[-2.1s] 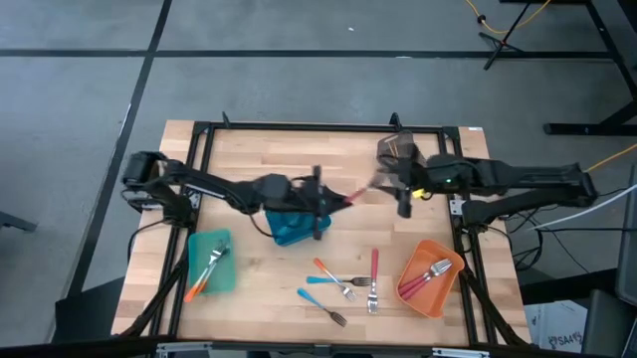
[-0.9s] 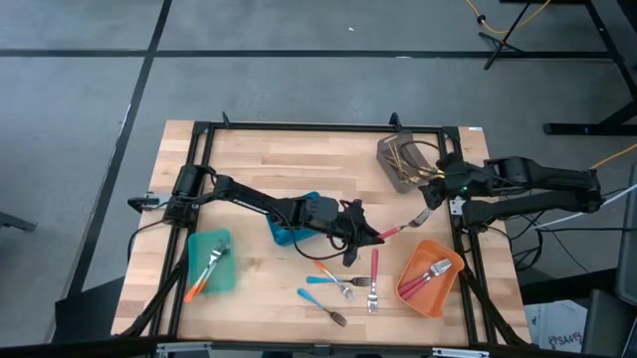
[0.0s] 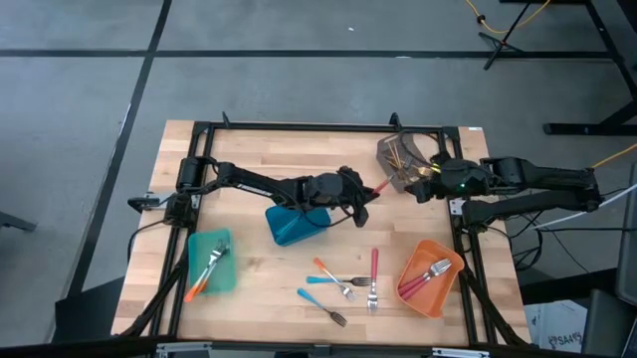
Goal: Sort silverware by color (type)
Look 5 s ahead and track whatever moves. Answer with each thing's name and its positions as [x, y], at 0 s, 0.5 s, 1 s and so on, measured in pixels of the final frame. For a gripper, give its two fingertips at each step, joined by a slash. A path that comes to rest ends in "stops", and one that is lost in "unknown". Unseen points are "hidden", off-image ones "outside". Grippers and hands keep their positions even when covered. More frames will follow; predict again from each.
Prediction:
pink-handled fork: [391, 178] [391, 179] [391, 179] [391, 178] [394, 184] [412, 224] [428, 258] [426, 273] [422, 279] stops
robot's left gripper: [379, 193]/[379, 194] [379, 192]/[380, 194] [379, 193]/[380, 194] [379, 193]/[380, 195] [379, 194]/[381, 198] [376, 205]/[376, 209] stops
robot's right gripper: [406, 189]/[414, 187] [382, 182]/[390, 179] [380, 175]/[387, 173] [381, 174]/[383, 173] [382, 179]/[382, 179] [401, 219]/[401, 219] [420, 254]/[420, 254] [423, 268]/[424, 268] [425, 272]/[426, 271] stops

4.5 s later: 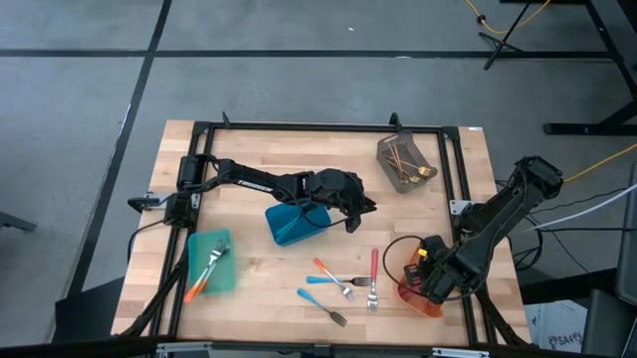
robot's left gripper: [376, 204]/[377, 208] [376, 204]/[377, 208] [376, 204]/[377, 208] [377, 213]/[377, 218] [373, 237]/[372, 241] [345, 251]/[343, 254] [335, 255]/[332, 261] [338, 258]/[334, 266] [336, 270]/[331, 277] stops
robot's right gripper: [424, 273]/[428, 272] [423, 274]/[430, 272] [426, 277]/[433, 275] [426, 272]/[433, 270] [415, 261]/[421, 258] [409, 253]/[414, 250] [408, 252]/[413, 248] [406, 250]/[412, 246] [404, 247]/[409, 243] stops

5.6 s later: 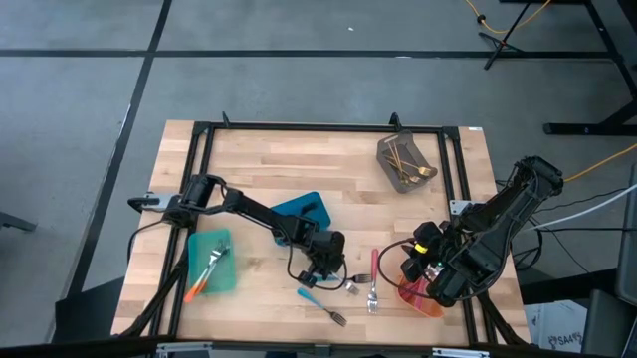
robot's left gripper: [333, 271]/[332, 273] [333, 271]/[333, 272] [333, 271]/[333, 271] [341, 272]/[341, 272] [334, 259]/[334, 259] [339, 261]/[339, 261] [344, 260]/[344, 260] [336, 243]/[336, 243] [314, 225]/[314, 225] [290, 223]/[290, 223] [265, 226]/[265, 226]
robot's right gripper: [403, 245]/[407, 241] [402, 245]/[407, 240] [402, 245]/[407, 241] [402, 246]/[407, 241] [402, 246]/[407, 241] [402, 246]/[407, 241] [402, 246]/[407, 241] [401, 243]/[406, 238] [399, 238]/[403, 232] [385, 224]/[389, 218] [369, 218]/[373, 211]

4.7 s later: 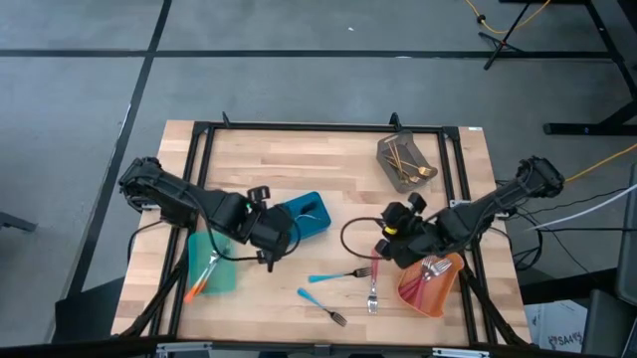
robot's left gripper: [280, 223]/[280, 223] [257, 232]/[257, 232] [248, 249]/[248, 249] [223, 261]/[223, 261] [206, 266]/[206, 266] [207, 270]/[207, 270] [205, 274]/[205, 274] [204, 274]/[207, 275] [204, 273]/[209, 276] [208, 278]/[212, 281] [224, 274]/[228, 276]
robot's right gripper: [378, 221]/[382, 215] [365, 216]/[368, 209] [355, 210]/[357, 203] [354, 201]/[356, 194] [354, 196]/[356, 190] stops

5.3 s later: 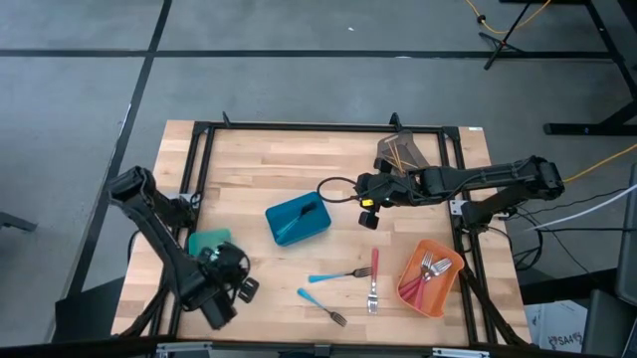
robot's left gripper: [242, 266]/[246, 268] [280, 268]/[282, 272] [309, 267]/[310, 274] [312, 281]/[310, 291] [314, 294]/[311, 302] [316, 296]/[312, 303] [313, 294]/[309, 301] [311, 295]/[309, 301] [311, 297]/[309, 299] [319, 298]/[318, 300] [323, 299]/[323, 300]
robot's right gripper: [352, 196]/[354, 189] [352, 196]/[354, 189] [352, 196]/[355, 189] [352, 201]/[354, 194] [352, 201]/[354, 194] [353, 201]/[354, 194] [353, 201]/[354, 194] [360, 200]/[361, 193] [384, 190]/[385, 182] [396, 193]/[397, 185] [395, 196]/[396, 189]

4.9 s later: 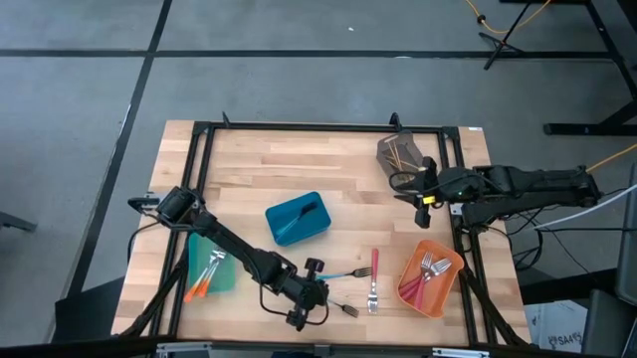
blue-handled fork: [333, 302] [333, 303] [333, 303] [333, 303] [333, 303] [331, 302] [322, 294] [314, 291] [309, 290] [305, 288] [304, 285]
robot's left gripper: [324, 299]/[323, 300] [328, 295]/[327, 299] [329, 294]/[327, 302] [325, 294]/[321, 301] [323, 292]/[319, 298] [319, 289]/[316, 295] [301, 285]/[300, 288] [292, 285]/[291, 289] [289, 290]/[288, 293] stops

